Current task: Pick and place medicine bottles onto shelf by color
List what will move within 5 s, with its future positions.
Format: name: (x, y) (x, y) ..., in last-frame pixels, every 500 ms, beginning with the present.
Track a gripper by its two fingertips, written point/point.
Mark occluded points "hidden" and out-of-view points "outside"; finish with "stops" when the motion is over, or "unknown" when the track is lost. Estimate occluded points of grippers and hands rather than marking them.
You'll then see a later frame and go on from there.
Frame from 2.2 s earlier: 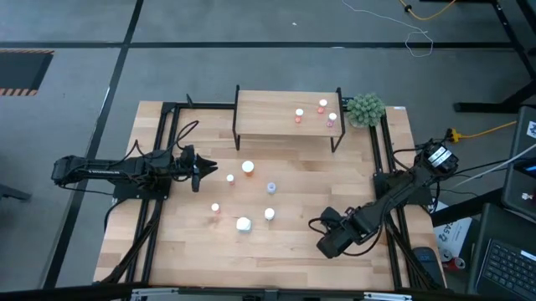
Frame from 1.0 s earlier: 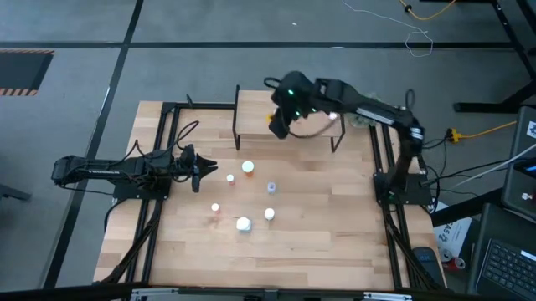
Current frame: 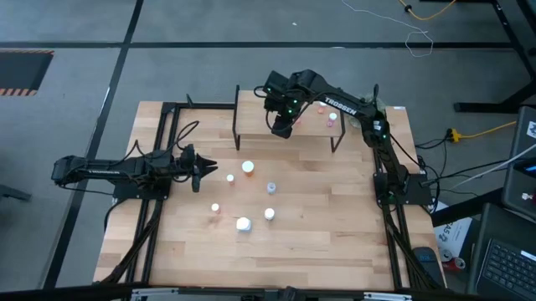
robot's left gripper: (217, 164)/(218, 168) (217, 164)/(218, 168) (217, 164)/(218, 168) (217, 164)/(218, 168) (217, 164)/(218, 168) (217, 163)/(218, 167) (218, 166)/(218, 169) (213, 184)/(213, 188) (218, 205)/(217, 210) (216, 201)/(215, 213) (217, 199)/(216, 211)
robot's right gripper: (280, 126)/(282, 121) (281, 126)/(282, 121) (280, 126)/(282, 120) (278, 127)/(281, 118) (270, 120)/(274, 111) (298, 127)/(303, 118) (336, 163)/(341, 152) (315, 196)/(319, 187) (314, 198)/(319, 192) stops

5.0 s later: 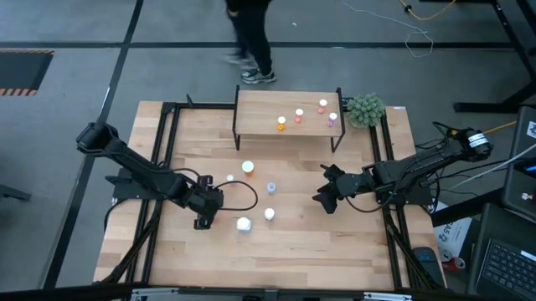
robot's left gripper: (217, 199)/(216, 211) (219, 199)/(219, 212) (220, 201)/(220, 211) (222, 204)/(222, 209) (233, 180)/(234, 185) (252, 129)/(254, 134) (253, 123)/(255, 127) (250, 119)/(254, 125) (249, 112)/(254, 120) (246, 115)/(251, 123) (204, 158)/(205, 167)

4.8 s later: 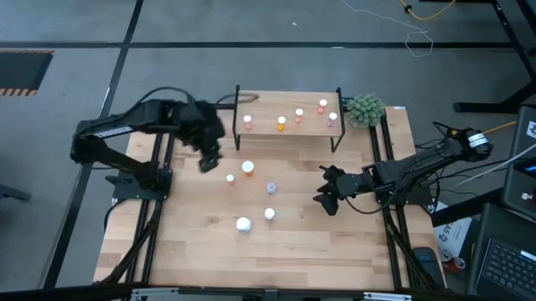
robot's left gripper: (220, 148)/(222, 157) (199, 164)/(199, 175) (222, 174)/(223, 183) (228, 173)/(229, 182) (231, 174)/(233, 183) (232, 175)/(233, 184) (234, 178)/(235, 181) (247, 143)/(249, 147) (256, 98)/(258, 101) (266, 100)/(268, 103) (261, 106)/(263, 109)

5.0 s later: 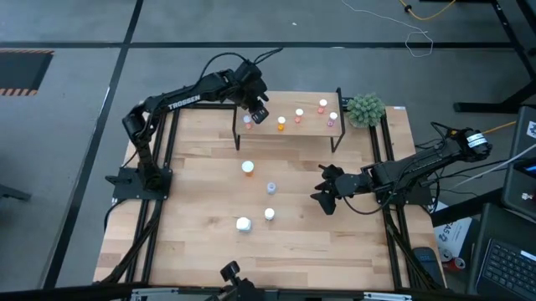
robot's left gripper: (261, 106)/(263, 109) (261, 105)/(264, 110) (262, 100)/(267, 107) (261, 98)/(266, 106) (231, 144)/(232, 153) (202, 173)/(203, 183) (209, 190)/(209, 199) (212, 190)/(213, 198) stops
robot's right gripper: (311, 197)/(315, 189) (311, 197)/(315, 189) (311, 197)/(315, 189) (311, 197)/(315, 190) (306, 189)/(311, 182) (280, 205)/(282, 195) (265, 218)/(266, 206) (269, 219)/(271, 208) (266, 220)/(268, 212) (274, 174)/(276, 165) (301, 124)/(307, 115)

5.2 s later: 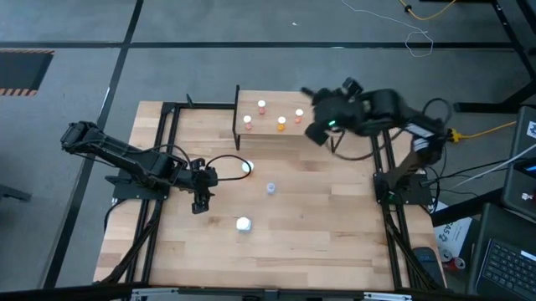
white medicine bottle with label: hidden (330, 125) (316, 128) (313, 125) stops
robot's left gripper: (214, 186)/(215, 195) (215, 185)/(215, 194) (215, 185)/(215, 194) (215, 185)/(215, 194) (215, 185)/(215, 194) (215, 185)/(215, 194) (227, 185)/(227, 194) (237, 186)/(238, 194) (228, 185)/(229, 194) stops
robot's right gripper: (314, 110)/(321, 102) (326, 128)/(332, 121) (312, 131)/(317, 125) (311, 127)/(316, 122) (309, 124)/(318, 115) (305, 112)/(313, 103) (304, 160)/(307, 148) (298, 193)/(301, 179) (272, 201)/(277, 189) (261, 189)/(267, 176) (265, 193)/(270, 182)

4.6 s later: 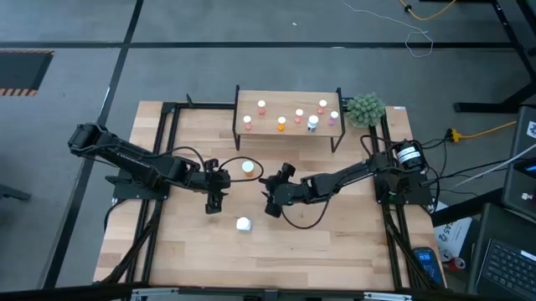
pale blue medicine bottle: hidden hidden hidden hidden hidden hidden (306, 89) (302, 95) (301, 99) stops
robot's right gripper: (262, 191)/(267, 179) (265, 193)/(270, 182) (268, 192)/(271, 185) (281, 173)/(284, 165) (301, 108)/(306, 100) (319, 77)/(326, 72) (303, 85)/(307, 80) (299, 98)/(304, 93) (297, 100)/(303, 94) (294, 91)/(301, 83) (299, 84)/(307, 75)

